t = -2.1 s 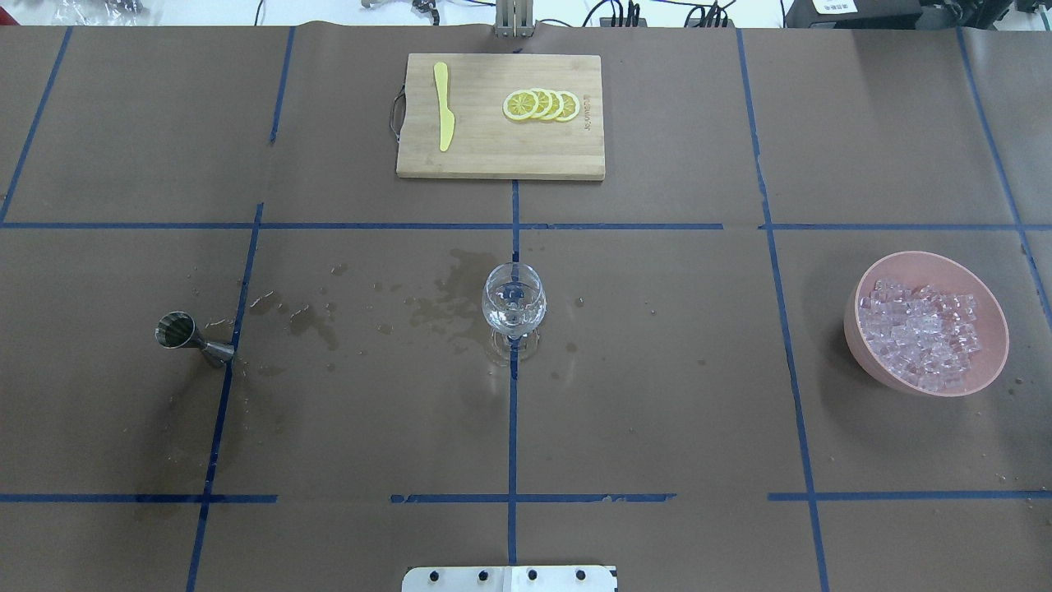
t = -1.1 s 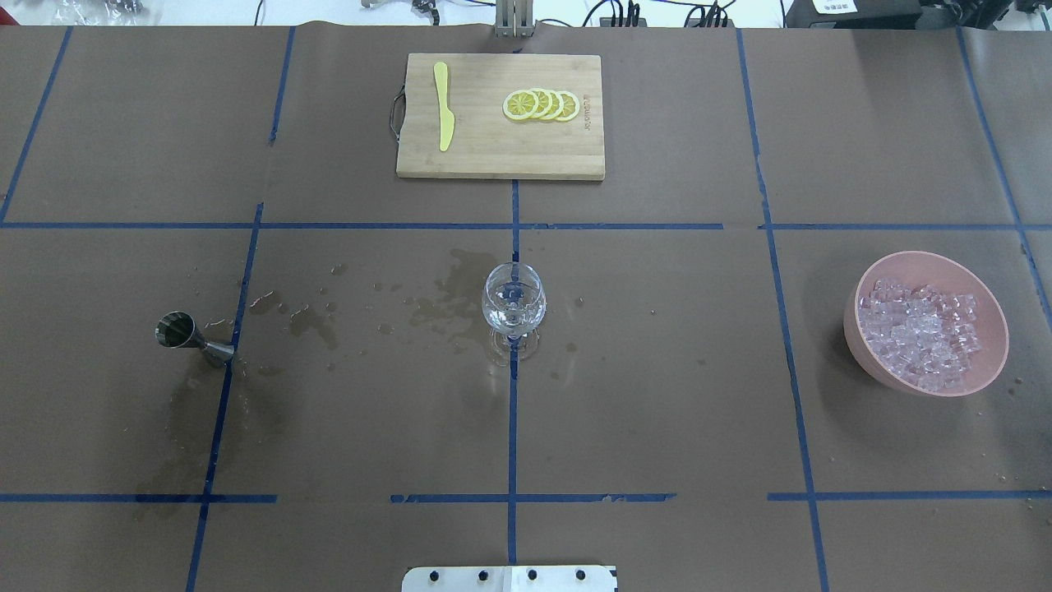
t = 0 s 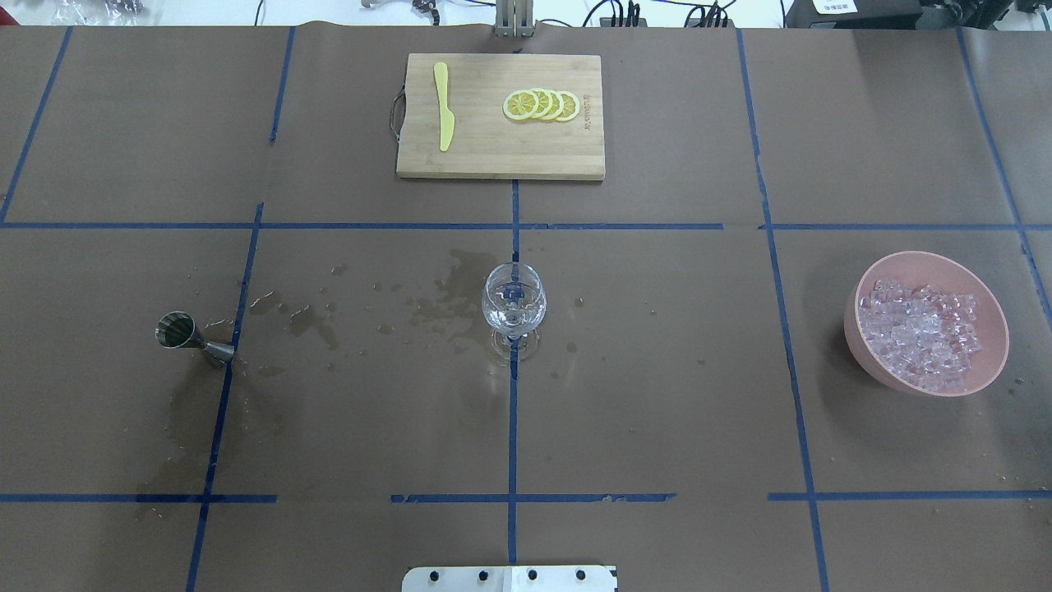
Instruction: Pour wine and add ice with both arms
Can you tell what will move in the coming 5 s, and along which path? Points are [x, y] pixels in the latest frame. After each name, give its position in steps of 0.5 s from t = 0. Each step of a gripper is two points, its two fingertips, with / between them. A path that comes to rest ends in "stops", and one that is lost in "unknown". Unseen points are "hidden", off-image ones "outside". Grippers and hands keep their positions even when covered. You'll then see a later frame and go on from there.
robot's left gripper: outside outside/[52, 286] [55, 345]/[129, 338] [106, 394]/[180, 385] [112, 407]/[185, 396] [134, 386]/[203, 377] [159, 371]/[225, 364] [173, 363]/[236, 356] [169, 351]/[230, 346] [177, 348]/[235, 342] [177, 340]/[229, 334]
robot's right gripper: outside outside outside outside outside outside outside outside [1035, 254]/outside [1031, 257]/outside [1011, 267]/outside

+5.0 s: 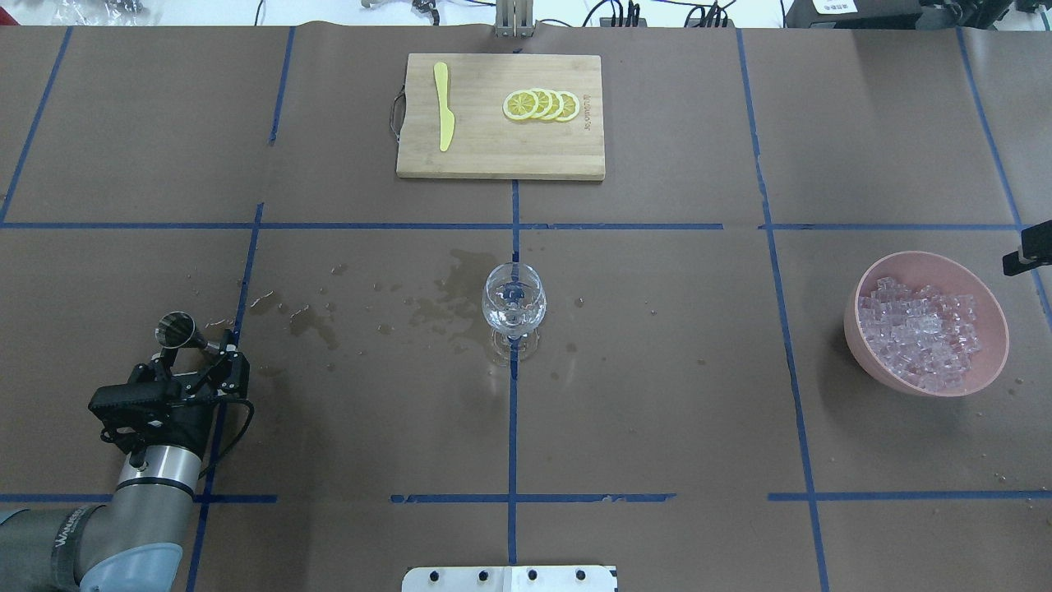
steel jigger: [194, 339] [194, 339] [194, 339] [194, 339] [193, 331] [190, 317] [201, 287] [214, 249] [215, 210] [225, 179] [265, 170]
robot's left gripper: [178, 339]/[229, 334] [183, 336]/[225, 332] [188, 335]/[219, 332] [190, 333]/[216, 330] [193, 327]/[209, 325] [196, 317]/[211, 314] [200, 285]/[215, 282] [225, 239]/[241, 237] [226, 202]/[242, 200] [231, 173]/[249, 172] [267, 164]/[285, 165]
robot's right gripper: [1008, 268]/outside [998, 272]/outside [997, 271]/outside [997, 271]/outside [997, 271]/outside [997, 271]/outside [996, 269]/outside [989, 269]/outside [965, 281]/[1041, 287] [953, 291]/[1029, 294] [945, 292]/[1019, 291]

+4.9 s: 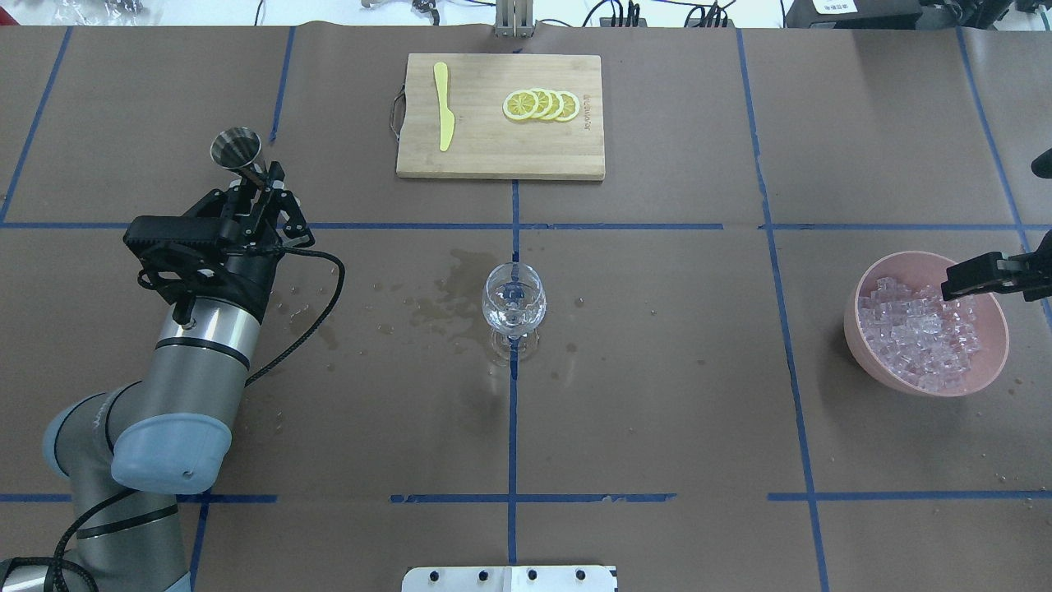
steel jigger: [256, 171] [300, 166] [341, 168] [387, 198] [419, 240] [429, 258] [443, 268] [460, 281] [457, 273] [445, 258] [439, 255]
robot's left gripper: [260, 166]/[278, 167] [306, 161]/[324, 163] [342, 161]/[361, 165] [385, 192]/[403, 198] [415, 238]/[432, 245] [416, 243]/[433, 252] [438, 263]/[453, 273] [451, 266]/[463, 277] [447, 249]/[458, 260] [440, 236]/[449, 248] [436, 232]/[443, 244]

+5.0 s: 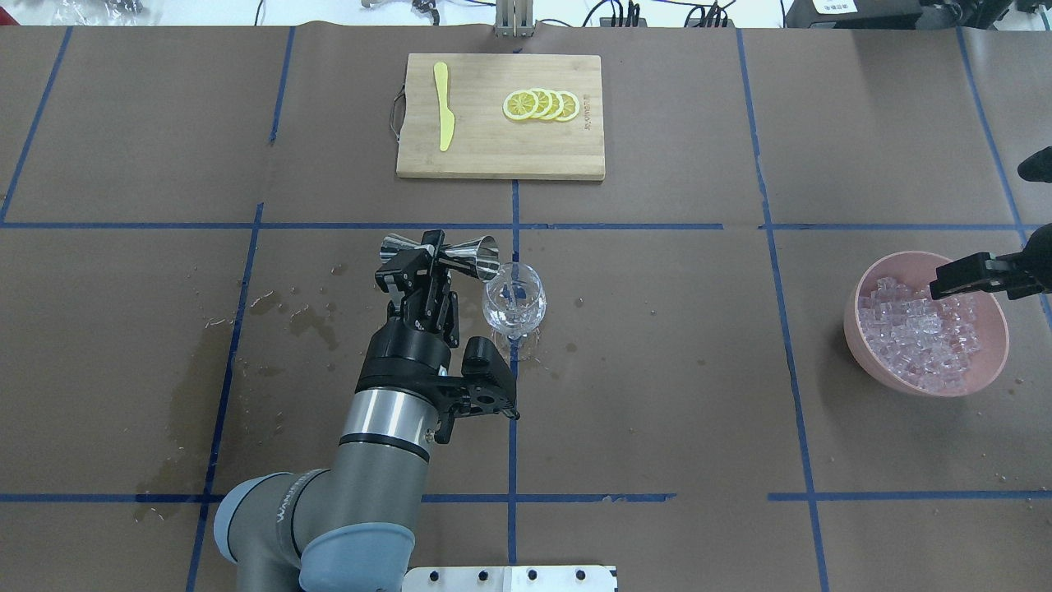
steel jigger: [439, 255] [436, 244] [434, 240] [433, 238] [430, 233] [422, 219] [412, 212] [386, 208] [348, 200] [263, 199] [199, 210]
robot's left gripper: [436, 231]/[443, 243] [434, 219]/[438, 231] [432, 214]/[433, 225] [437, 216]/[438, 227] [430, 209]/[435, 221] [413, 197]/[424, 208] [402, 194]/[418, 203] [386, 199]/[403, 206] [342, 191]/[359, 197] [261, 194]/[279, 199] [202, 203]/[220, 208]

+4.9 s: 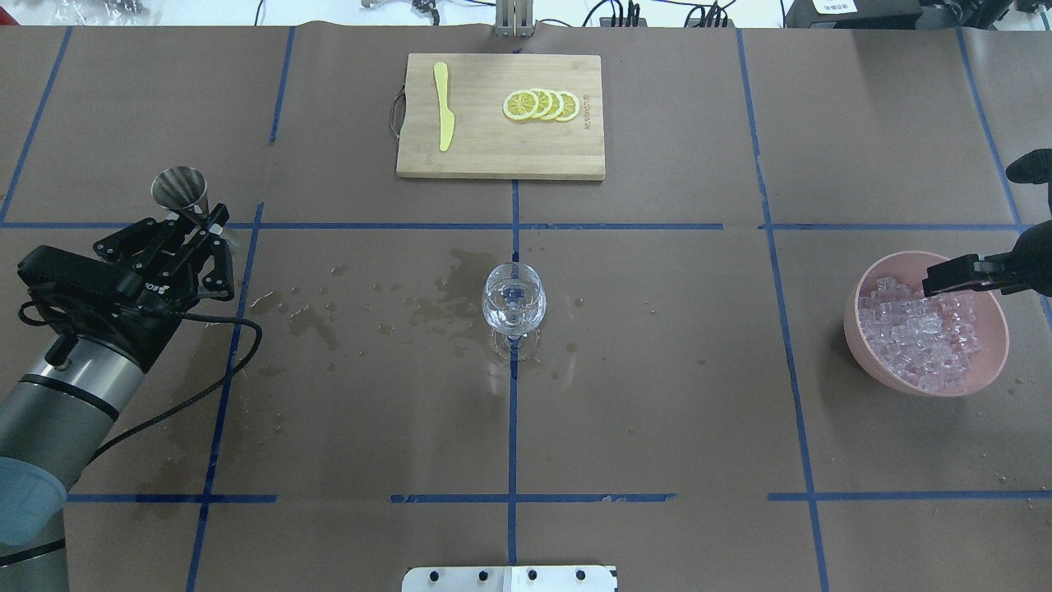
steel jigger: [202, 209] [187, 212] [184, 214] [177, 219] [166, 229] [166, 230] [166, 230] [166, 230] [168, 232] [168, 232] [167, 241]
clear ice cube: [919, 324] [919, 324] [919, 324] [919, 324] [919, 324] [919, 324] [919, 324] [919, 324] [919, 324] [921, 320] [932, 302]
robot's left gripper: [207, 202]/[225, 208] [192, 205]/[210, 211] [189, 207]/[207, 212] [180, 212]/[198, 218] [169, 222]/[186, 227] [169, 224]/[186, 228] [169, 224]/[186, 229] [170, 225]/[187, 230] [171, 226]/[189, 230] [172, 226]/[189, 231] [171, 235]/[188, 239]
robot's right gripper: [928, 289]/[999, 286] [934, 301]/[1001, 296] [916, 312]/[981, 308] [895, 315]/[959, 310] [896, 316]/[960, 311] [899, 321]/[960, 317] [903, 324]/[952, 321] [908, 328]/[942, 325] [915, 329]/[939, 327] [919, 326]/[934, 325] [930, 305]/[944, 305]

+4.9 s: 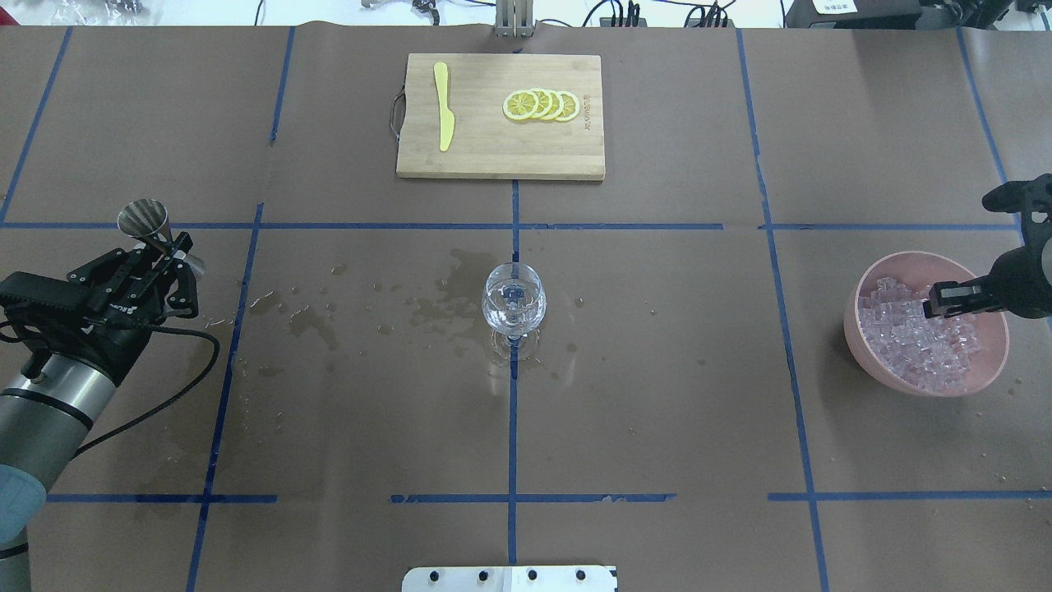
steel jigger: [168, 238] [166, 253] [169, 281] [175, 310] [176, 323] [187, 332] [190, 334] stops
clear ice cube: [929, 306] [943, 283] [948, 266] [936, 256] [926, 229] [919, 214] [902, 196] [884, 180] [869, 174] [861, 173] [852, 169]
robot's left gripper: [171, 233]/[188, 237] [172, 248]/[188, 250] [176, 277]/[191, 279] [182, 306]/[197, 308] [179, 317]/[194, 318] [193, 323]/[207, 325] [196, 325]/[210, 326] [191, 326]/[213, 328] [182, 327]/[221, 331] [172, 334]/[235, 341] [173, 342]/[235, 350]
robot's right gripper: [927, 311]/[941, 310] [943, 282]/[958, 282] [945, 268]/[960, 268] [934, 256]/[948, 257] [922, 229]/[936, 230] [916, 214]/[929, 215] [899, 195]/[912, 197] [879, 179]/[892, 181] [863, 172]/[875, 175] [857, 174]/[869, 176] [848, 168]/[861, 170]

